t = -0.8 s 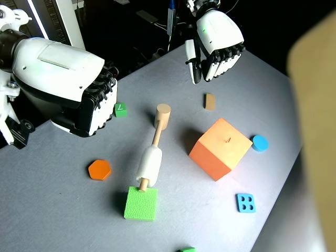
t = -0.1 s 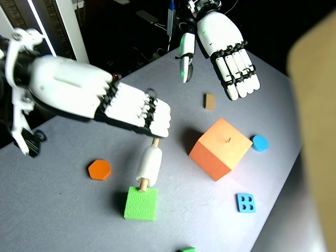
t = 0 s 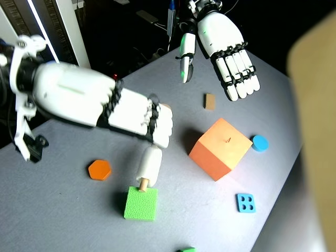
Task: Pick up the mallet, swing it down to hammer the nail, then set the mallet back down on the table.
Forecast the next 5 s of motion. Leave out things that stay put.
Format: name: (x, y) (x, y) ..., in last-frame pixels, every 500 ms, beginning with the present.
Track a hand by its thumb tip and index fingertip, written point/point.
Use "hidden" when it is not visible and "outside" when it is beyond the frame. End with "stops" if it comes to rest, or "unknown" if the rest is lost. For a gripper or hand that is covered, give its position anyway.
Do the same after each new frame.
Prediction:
wooden mallet with white grip: (153, 149) (153, 149) (153, 149) (153, 149) (153, 149) (153, 149) (153, 148) (150, 145) (135, 139) (137, 139) (163, 142)
left robot hand: (118, 111)/(168, 115) (136, 127)/(177, 131) (150, 140)/(185, 145) (151, 147)/(185, 157) (153, 150)/(183, 164) (153, 150)/(183, 164) (154, 148)/(176, 157) (153, 141)/(164, 148) (141, 131)/(149, 141) (141, 129)/(151, 143) (164, 131)/(175, 144)
right robot hand: (185, 81)/(234, 100) (182, 85)/(225, 107) (180, 88)/(217, 114) (181, 93)/(217, 118) (181, 96)/(217, 122) (180, 98)/(216, 125) (182, 101)/(218, 127) (182, 103)/(218, 129) stops

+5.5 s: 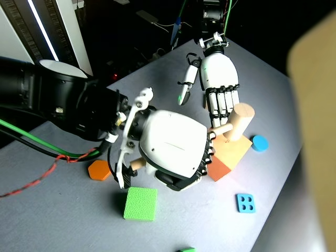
wooden mallet with white grip: (192, 144) (198, 152) (187, 150) (142, 128) (131, 132) (136, 129) (144, 138) (149, 143) (154, 149) stops
left robot hand: (192, 134)/(202, 144) (200, 142)/(209, 152) (189, 140)/(198, 151) (150, 121)/(158, 129) (136, 124)/(146, 131) (142, 122)/(151, 129) (149, 129)/(160, 134) (147, 126)/(170, 132) (145, 124)/(181, 130) (107, 138)/(131, 141) (81, 146)/(94, 146)
right robot hand: (180, 104)/(217, 130) (182, 104)/(217, 130) (182, 104)/(217, 130) (182, 104)/(217, 131) (183, 105)/(218, 132) (185, 104)/(222, 132) (185, 94)/(221, 124) (179, 88)/(215, 118) (173, 81)/(209, 112) (174, 83)/(196, 96) (174, 85)/(185, 84)

